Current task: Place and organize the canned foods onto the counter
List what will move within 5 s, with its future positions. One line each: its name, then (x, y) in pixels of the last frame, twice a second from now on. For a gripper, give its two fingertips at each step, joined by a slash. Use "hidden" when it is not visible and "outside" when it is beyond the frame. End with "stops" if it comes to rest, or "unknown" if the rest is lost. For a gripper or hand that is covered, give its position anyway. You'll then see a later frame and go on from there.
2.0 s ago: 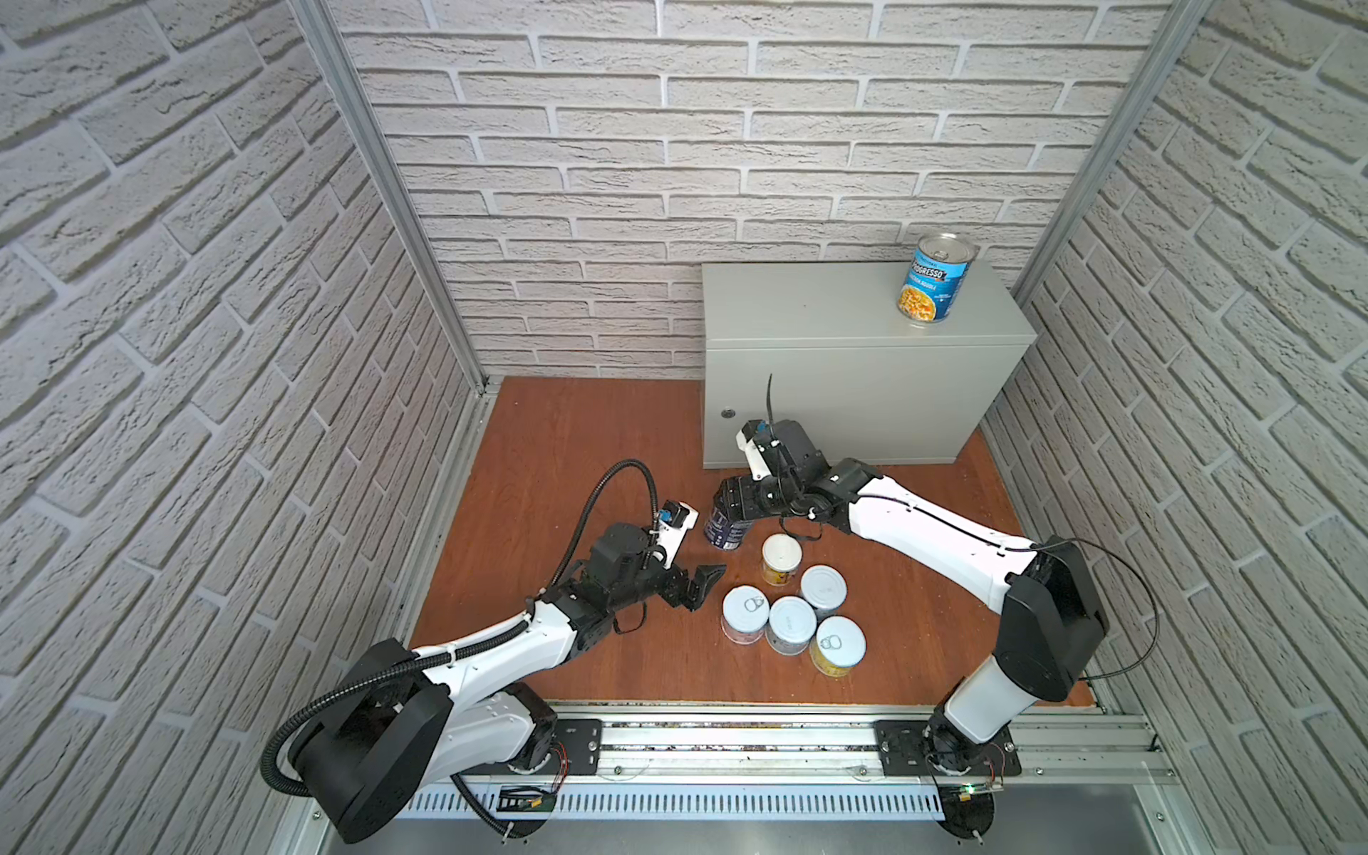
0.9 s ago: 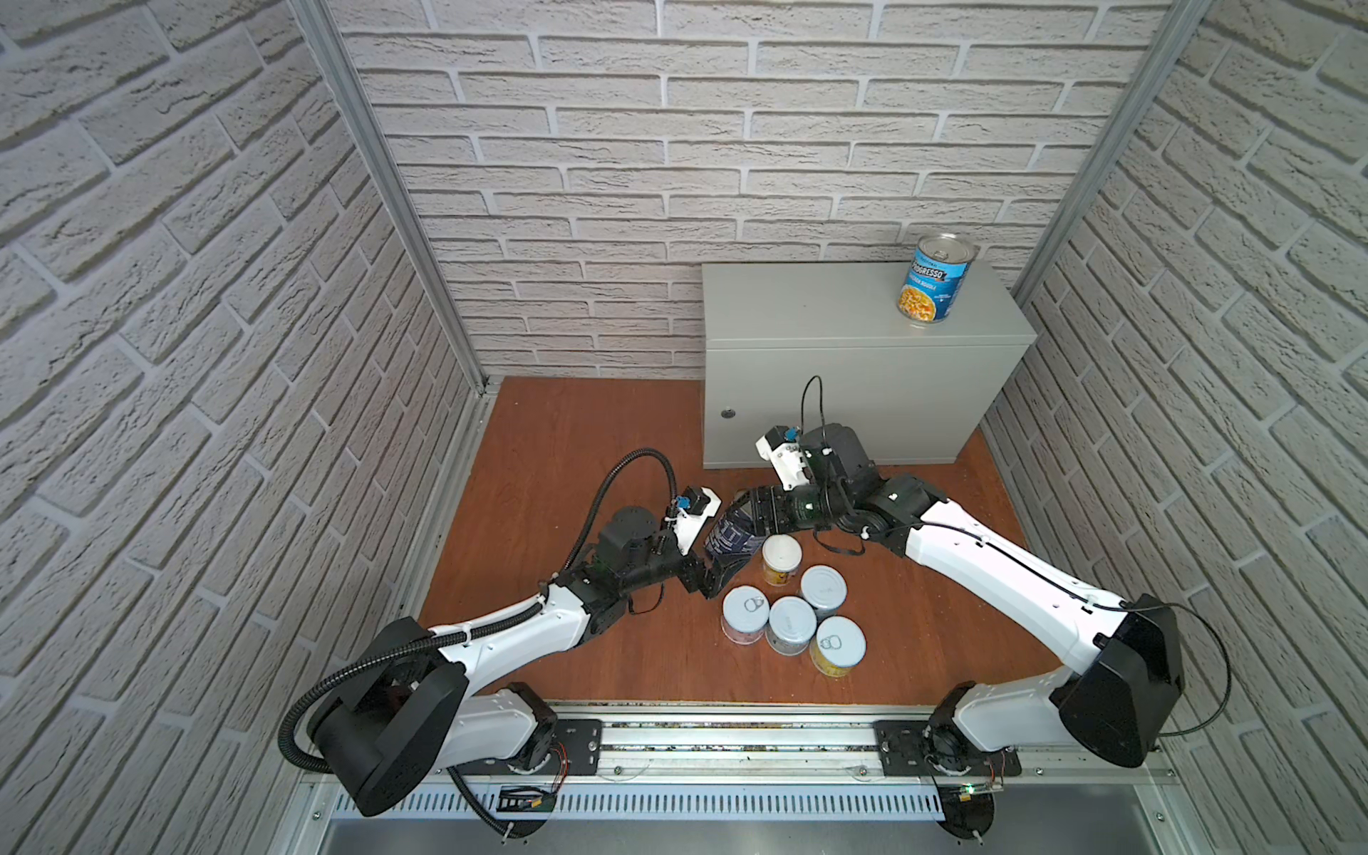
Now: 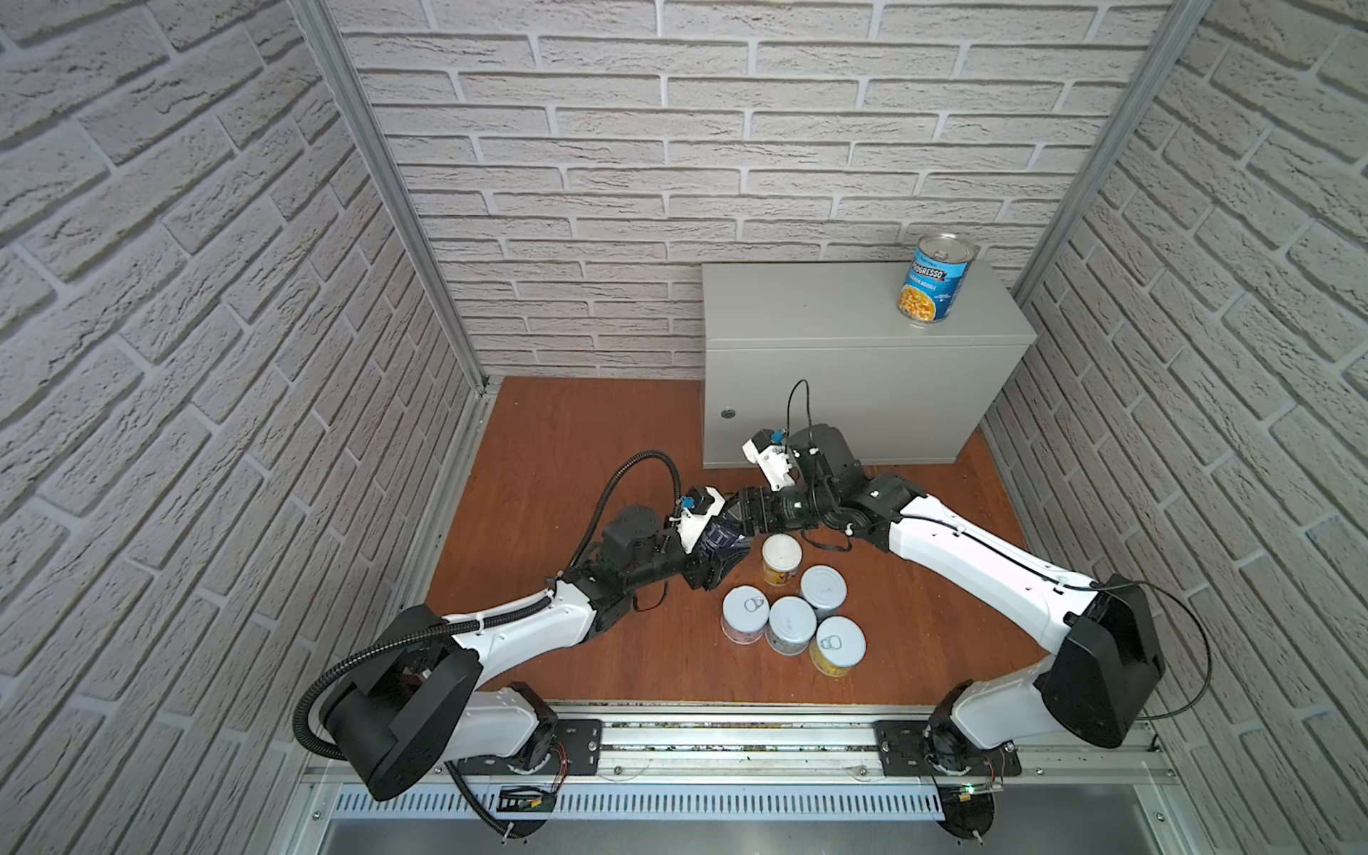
dark blue can: (720, 543) (715, 532) (711, 511) (710, 488) (714, 445) (740, 384) (752, 326) (733, 279) stops
robot's left gripper: (721, 518)/(747, 549) (716, 514)/(744, 543) (702, 505)/(734, 528) (697, 485)/(732, 506) (699, 443)/(737, 462) (726, 386)/(766, 404) (756, 303)/(799, 322) (725, 276)/(762, 287) (727, 263)/(759, 273) stops
robot's right gripper: (714, 518)/(744, 515) (717, 514)/(748, 510) (747, 513)/(781, 504) (789, 550)/(821, 534) (800, 556)/(830, 535) (804, 553)/(834, 527) (806, 556)/(837, 530) (812, 555)/(847, 532) (804, 552)/(840, 532) (798, 548)/(835, 530) (796, 540)/(835, 523)

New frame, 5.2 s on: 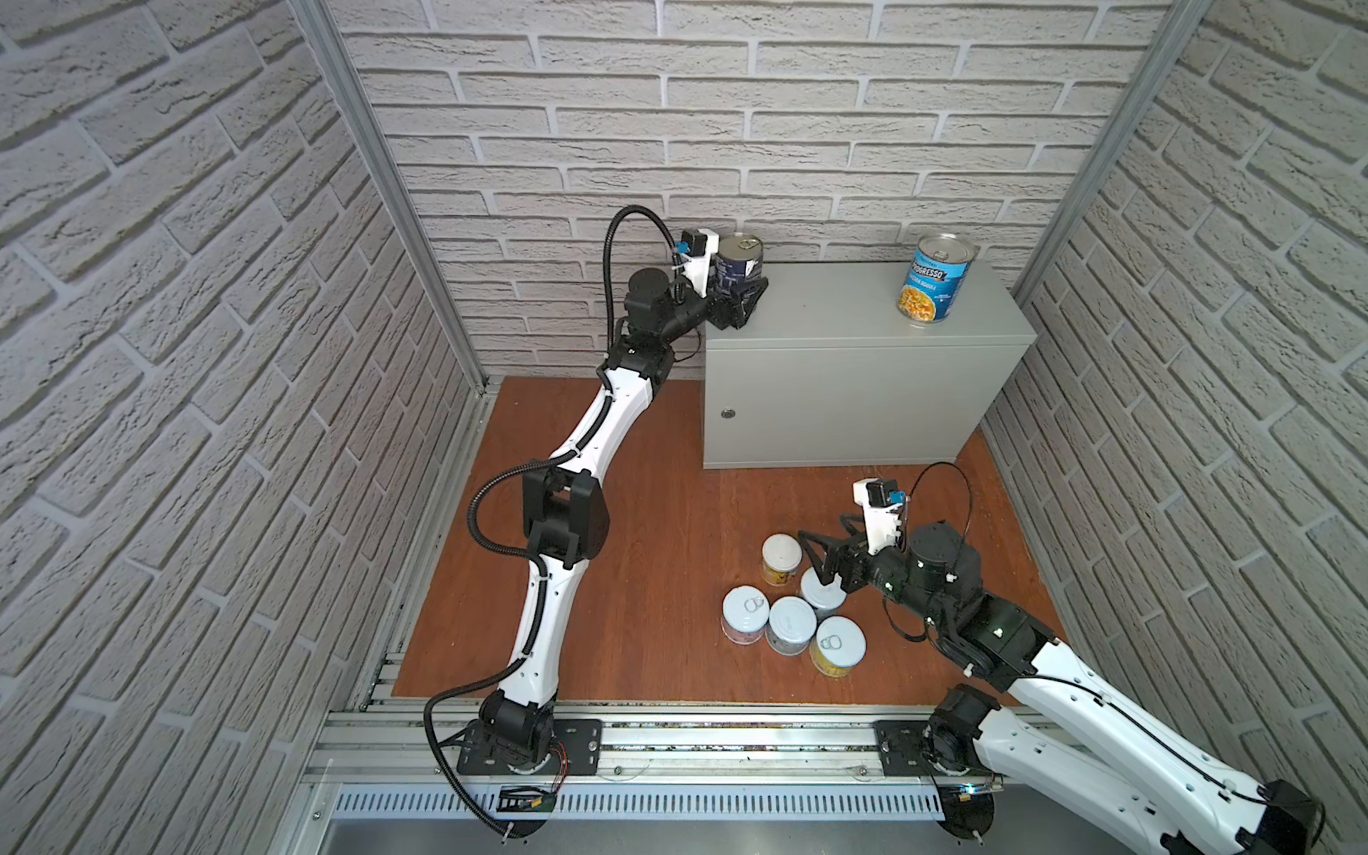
robot's left gripper: (736, 261)/(769, 280) (732, 262)/(768, 285) (715, 275)/(756, 297) (724, 273)/(772, 304) (733, 272)/(780, 306) (733, 273)/(779, 303) (721, 306)/(767, 337) (661, 363)/(716, 384) (616, 442)/(672, 457) (616, 480)/(669, 495) (617, 480)/(670, 491)
robot's right gripper: (799, 535)/(838, 519) (804, 535)/(843, 519) (805, 535)/(845, 519) (811, 542)/(852, 526) (820, 545)/(861, 530) (825, 548)/(867, 534) (819, 550)/(863, 536) (801, 551)/(845, 536) (813, 571)/(860, 556) (827, 602)/(875, 592) (827, 618)/(874, 612)

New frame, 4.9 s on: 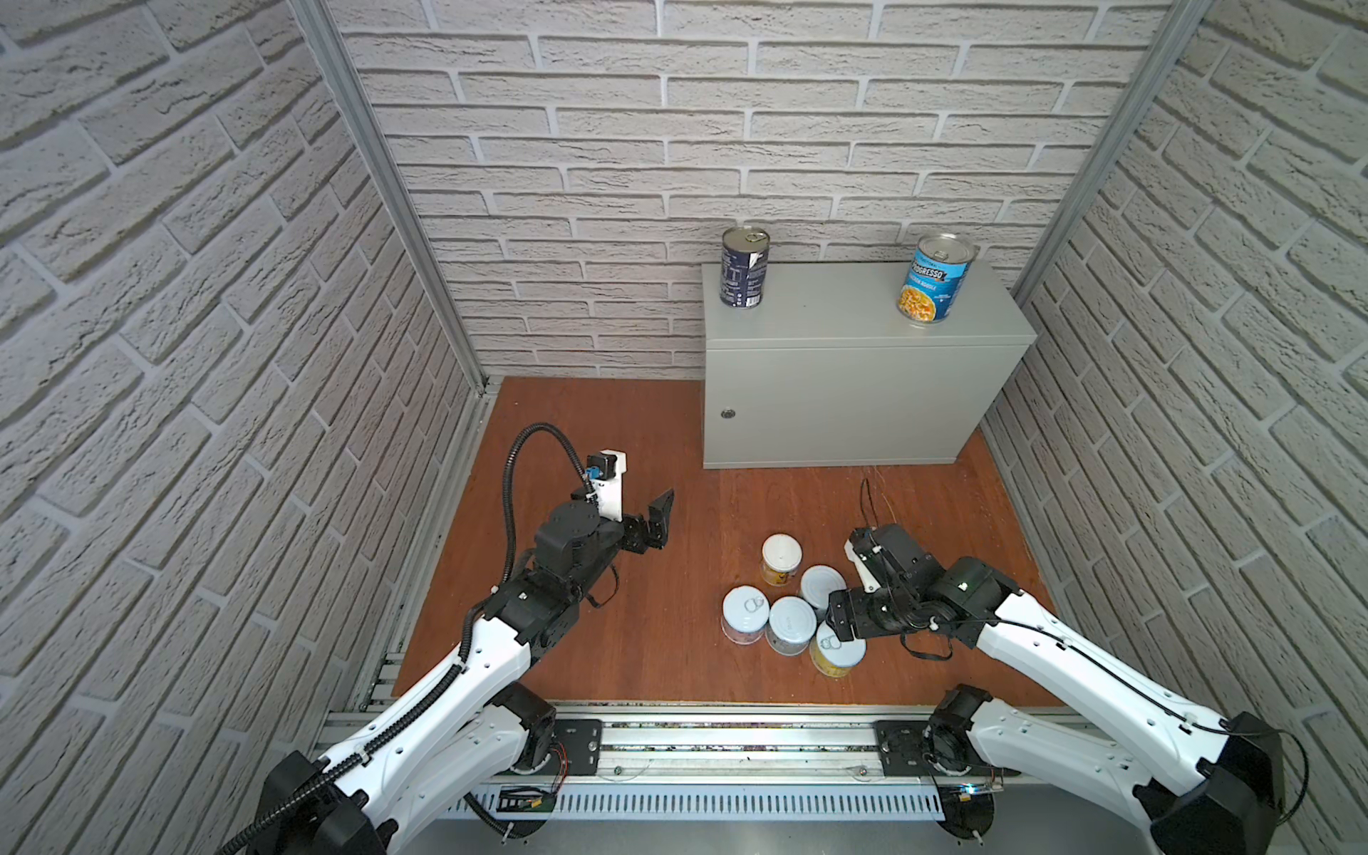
robot's right gripper: (828, 620)/(875, 613) (826, 620)/(873, 615) (824, 626)/(870, 621) (821, 633)/(868, 626) (817, 637)/(866, 630) (815, 642)/(867, 633) (818, 642)/(867, 634) (816, 645)/(867, 636) (815, 649)/(865, 638) (821, 647)/(862, 638) (820, 634)/(862, 626)

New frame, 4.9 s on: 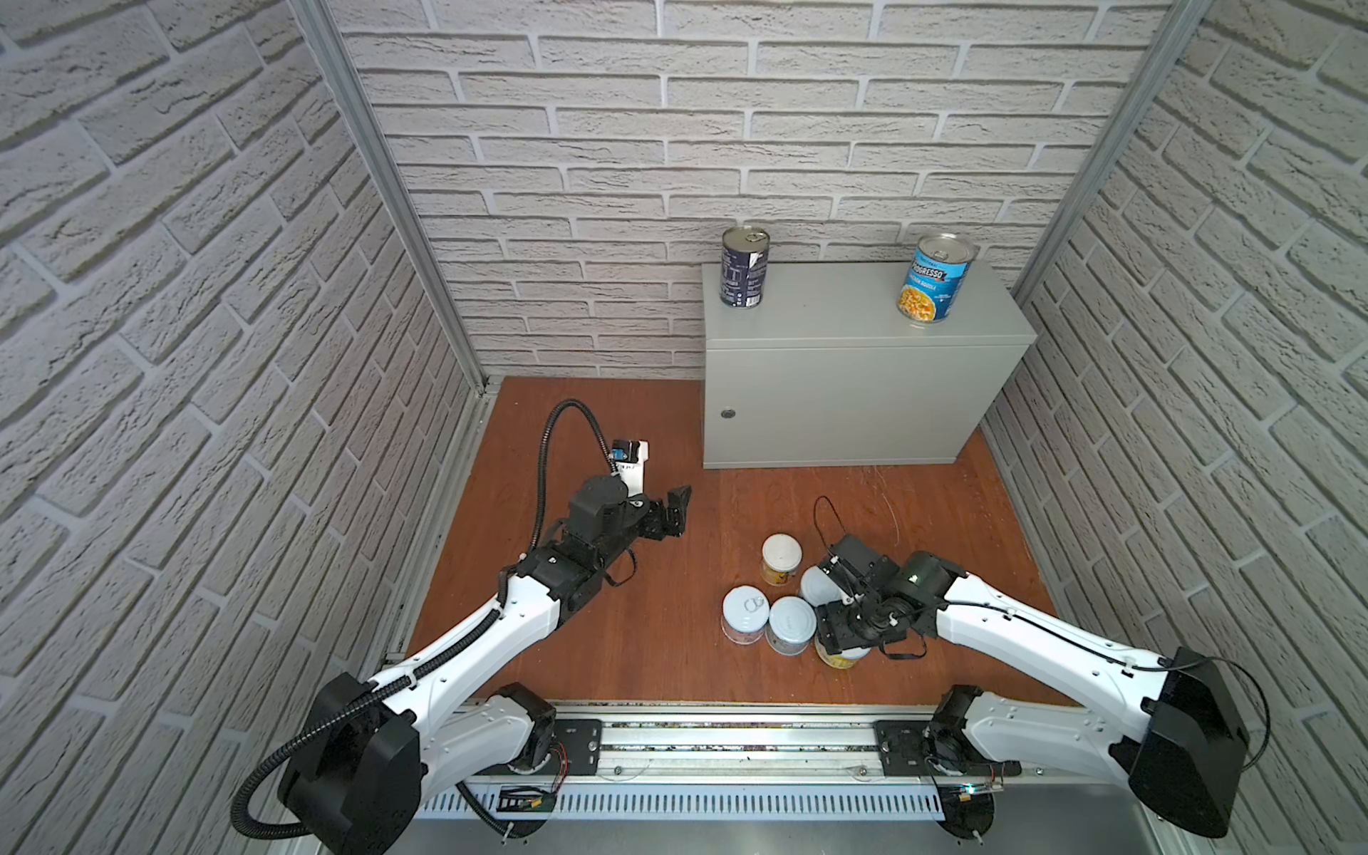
short yellow can with silver lid: (842, 639) (837, 612) (809, 584) (776, 552) (760, 523) (763, 509) (761, 507) (759, 523) (761, 538) stops
robot's left gripper: (637, 481)/(688, 489) (635, 481)/(686, 491) (624, 490)/(676, 502) (617, 507)/(668, 519) (618, 510)/(667, 521) (627, 514)/(674, 526) (667, 517)/(710, 541) (721, 511)/(754, 553) (748, 509)/(775, 556) (757, 515)/(782, 563) (765, 518)/(786, 564)
robot's right gripper: (822, 639)/(864, 631) (817, 613)/(860, 606) (792, 577)/(834, 569) (760, 550)/(801, 542) (741, 521)/(782, 514) (745, 508)/(784, 501) (749, 501)/(786, 497) (748, 520)/(782, 515) (756, 535)/(788, 530) stops

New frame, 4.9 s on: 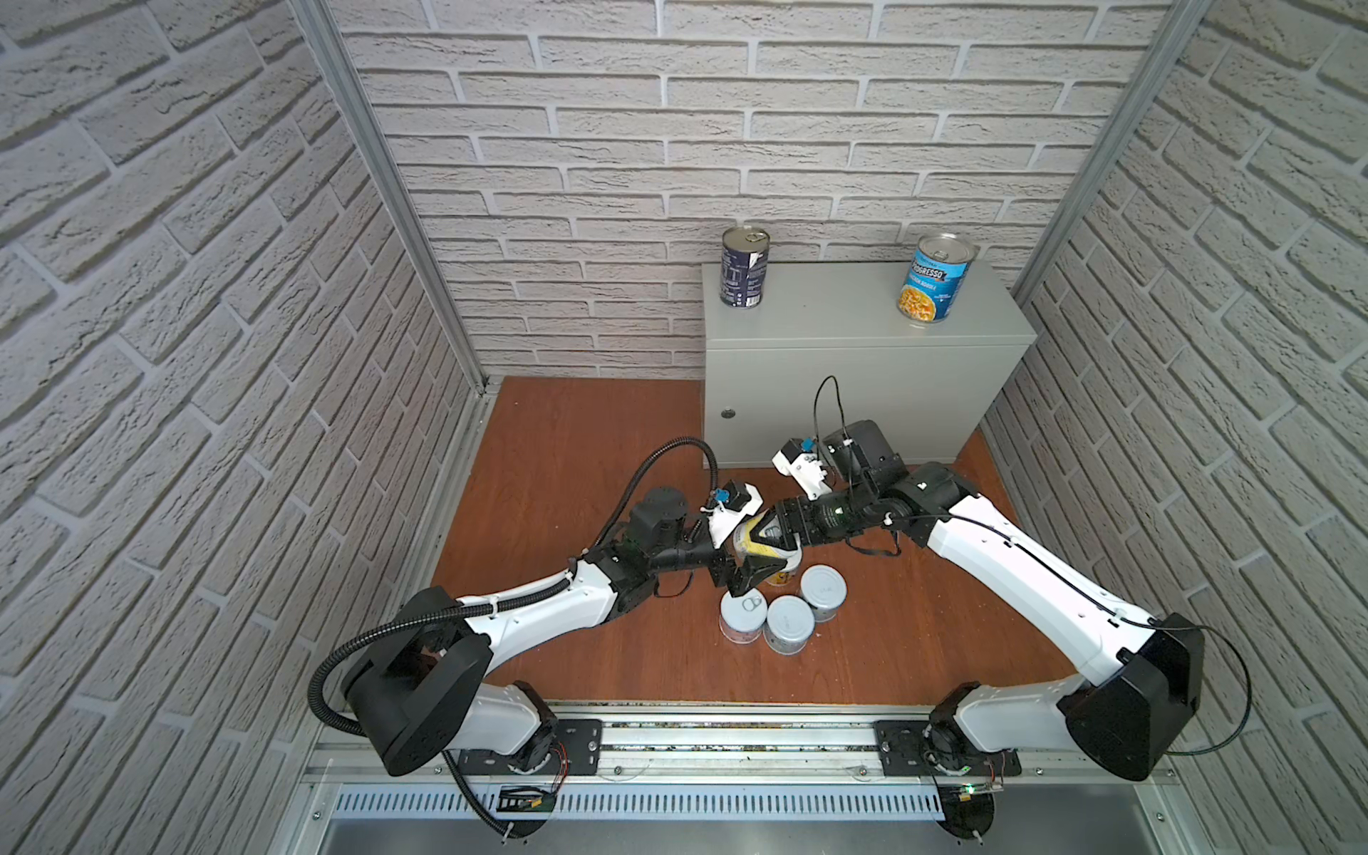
short yellow can with silver lid: (761, 543) (763, 545) (763, 545) (763, 540) (759, 530) (755, 517) (752, 514) (750, 507) (744, 496) (763, 423) (765, 390)
robot's left gripper: (762, 518)/(785, 566) (767, 526)/(784, 565) (765, 525)/(783, 561) (761, 522)/(783, 555) (761, 517)/(785, 549) (744, 507)/(773, 534) (739, 503)/(769, 529) (738, 499)/(769, 523) (731, 490)/(765, 513) (747, 416)/(786, 444) (765, 389)/(803, 416)
robot's right gripper: (753, 537)/(783, 532) (754, 536)/(783, 532) (754, 535)/(783, 531) (752, 531)/(781, 526) (755, 529)/(786, 523) (761, 538)/(794, 531) (778, 553)/(812, 547) (794, 559)/(826, 551) (804, 568)/(835, 559) (813, 562)/(841, 553) (816, 558)/(844, 549)

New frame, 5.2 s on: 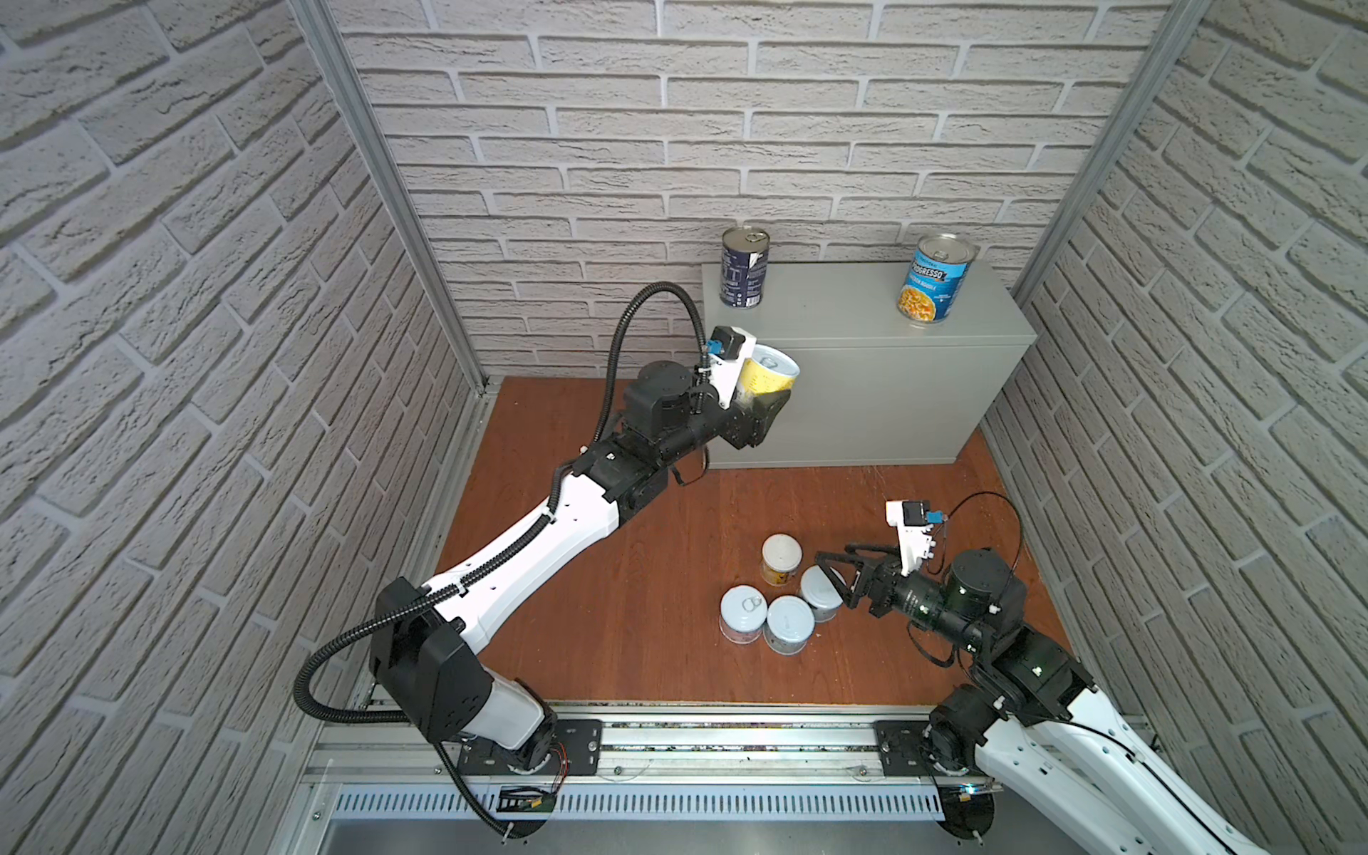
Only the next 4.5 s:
short yellow can with silver lid: (765, 376) (740, 344) (738, 331) (737, 319) (733, 310) (729, 302) stops
robot's left gripper: (749, 368)/(787, 393) (721, 336)/(761, 359) (726, 320)/(764, 343) (721, 305)/(757, 326) (724, 301)/(758, 320) (717, 293)/(751, 309) (720, 289)/(751, 305) stops

